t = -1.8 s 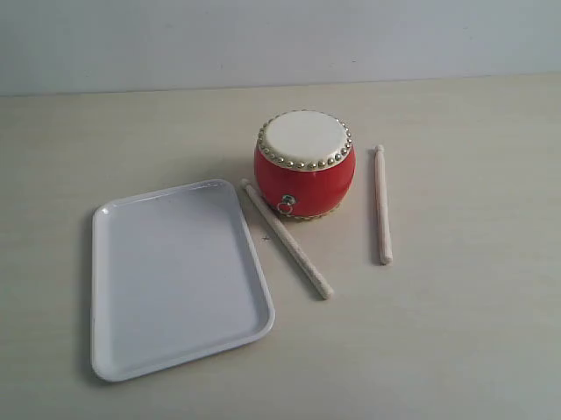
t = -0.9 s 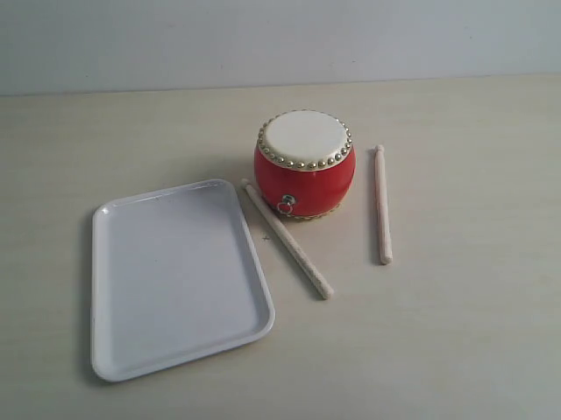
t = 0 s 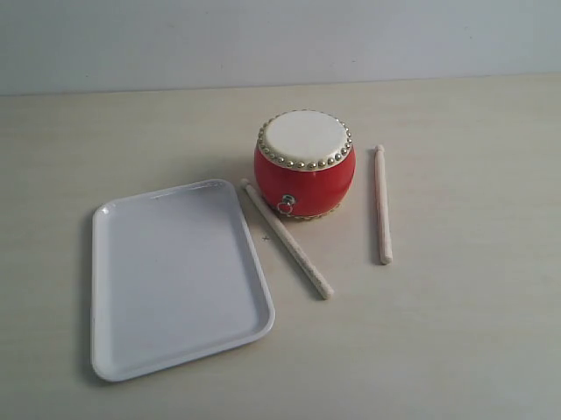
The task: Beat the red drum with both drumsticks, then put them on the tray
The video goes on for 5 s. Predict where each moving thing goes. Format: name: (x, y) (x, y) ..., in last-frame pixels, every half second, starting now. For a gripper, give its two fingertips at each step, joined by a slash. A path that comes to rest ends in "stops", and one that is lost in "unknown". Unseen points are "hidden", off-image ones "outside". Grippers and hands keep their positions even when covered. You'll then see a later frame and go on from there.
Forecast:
robot's right gripper: outside outside outside (544, 25)/(545, 25) (362, 204)/(363, 203) (309, 259)/(329, 241) (297, 276)/(320, 259) (295, 274)/(320, 255) (300, 274)/(325, 257) (303, 283)/(326, 268) (303, 283)/(323, 270)

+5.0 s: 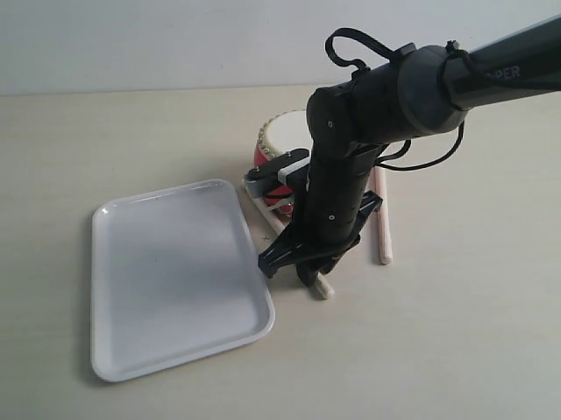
wooden drumstick: (288, 239) (283, 222) (258, 195) (172, 139) (163, 137) (155, 136) (121, 146) (81, 160) (41, 173) (31, 175) (34, 179)
robot's left gripper: outside outside outside outside (65, 213)/(65, 214) (82, 197)/(82, 197) (66, 195)/(75, 181) (58, 198)/(75, 180) (55, 199)/(74, 181) stops
robot's right gripper: (303, 283)/(323, 270) (309, 282)/(320, 275) (293, 241)/(306, 235) (184, 203)/(198, 198) (175, 204)/(189, 199) (181, 200)/(195, 194) (147, 173)/(162, 172) (73, 211)/(92, 209) (49, 242)/(69, 239) (34, 238)/(55, 236) (44, 252)/(64, 249)

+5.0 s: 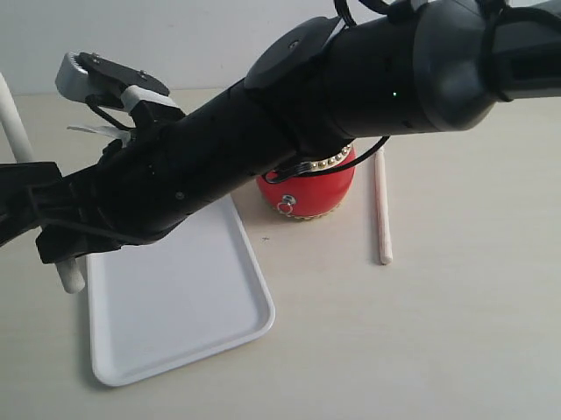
robot's left gripper: (55, 202)/(71, 178) (57, 207)/(73, 184) (55, 207)/(69, 188) (65, 220)/(79, 197) (66, 222)/(81, 198) (67, 221)/(81, 198) (65, 222)/(80, 198) (66, 219)/(73, 209) (67, 218)/(74, 208) (57, 221)/(64, 211) (58, 221)/(66, 212)
robot's right gripper: (44, 252)/(64, 249) (45, 251)/(65, 248) (46, 250)/(66, 247) (47, 254)/(67, 251) (43, 272)/(63, 268) (47, 262)/(67, 258) (49, 260)/(68, 256) (48, 259)/(67, 255) (37, 269)/(69, 262) (89, 200)/(137, 189) (352, 81)/(394, 69)

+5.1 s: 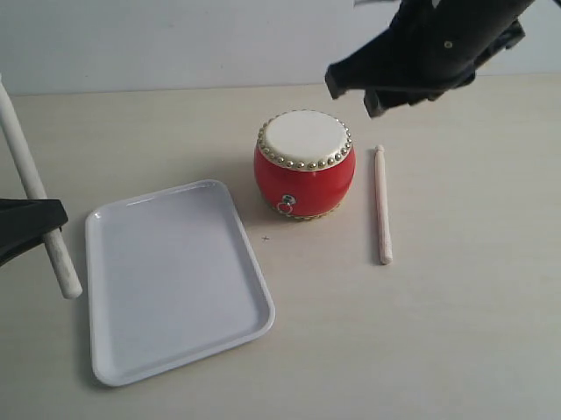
robot's right gripper: (368, 110)/(408, 98) (393, 187)/(429, 180) (372, 204)/(406, 207) (372, 207)/(406, 210) (370, 212)/(403, 216) (370, 218)/(402, 221) (374, 219)/(407, 220) (377, 218)/(409, 219) (379, 223)/(411, 223) (381, 227)/(414, 226) (384, 228)/(415, 222)

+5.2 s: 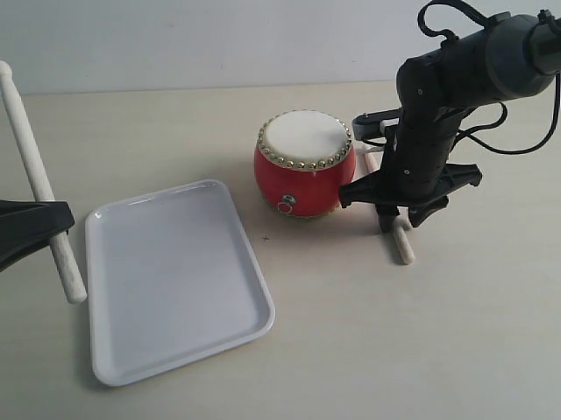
wooden drumstick: (40, 183) (40, 182) (43, 174) (57, 155) (98, 173) (145, 200) (145, 190) (144, 166) (199, 125) (202, 152) (160, 91)
wooden drumstick: (388, 205) (393, 204) (415, 182) (448, 128) (424, 145) (409, 149) (384, 136) (384, 102) (398, 89) (399, 131) (398, 202)
robot's left gripper: (67, 223)/(74, 214) (68, 222)/(75, 214) (69, 226)/(77, 218) (68, 194)/(81, 191) (84, 220)/(98, 223) (133, 214)/(147, 218) (128, 215)/(142, 219) (122, 206)/(136, 211) (178, 142)/(190, 150) (196, 191)/(207, 199) (133, 121)/(146, 129)
robot's right gripper: (383, 229)/(413, 223) (392, 229)/(405, 226) (417, 213)/(430, 209) (465, 144)/(480, 138) (436, 175)/(450, 171) (421, 185)/(435, 180) (395, 146)/(408, 141) (397, 147)/(411, 142) (416, 125)/(430, 118) (418, 124)/(431, 118) (413, 244)/(426, 239)

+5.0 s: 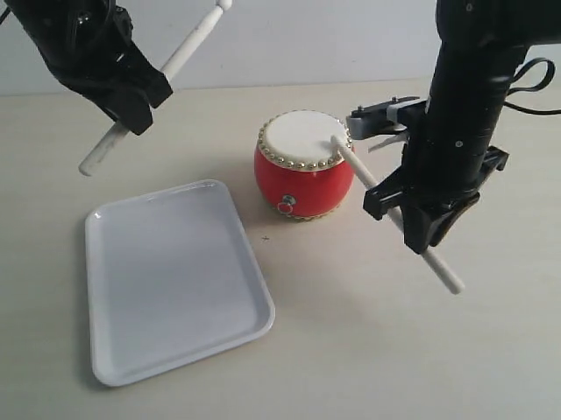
wooden drumstick: (155, 87) (208, 132) (211, 133) (212, 148) (214, 125) (210, 142) (214, 171) (213, 192) (81, 272) (1, 335) (2, 328)
wooden drumstick: (397, 214) (404, 86) (401, 101) (408, 74) (383, 103) (399, 89) (410, 79) (411, 78) (299, 182) (224, 241) (216, 231)
robot's left gripper: (132, 121)/(145, 128) (200, 200)/(211, 209) (165, 128)/(177, 138) (196, 217)/(207, 226) (177, 129)/(189, 139) (193, 203)/(204, 212) (191, 220)/(202, 229) (188, 231)/(198, 240) (61, 230)/(77, 234) outside/(10, 280) outside/(11, 277)
robot's right gripper: (414, 248)/(426, 242) (425, 117)/(439, 111) (400, 216)/(413, 211) (424, 103)/(438, 97) (382, 206)/(394, 201) (416, 124)/(429, 119) (418, 118)/(432, 113) (413, 119)/(427, 114) (292, 217)/(305, 211) (207, 267)/(221, 264) (217, 243)/(231, 240)

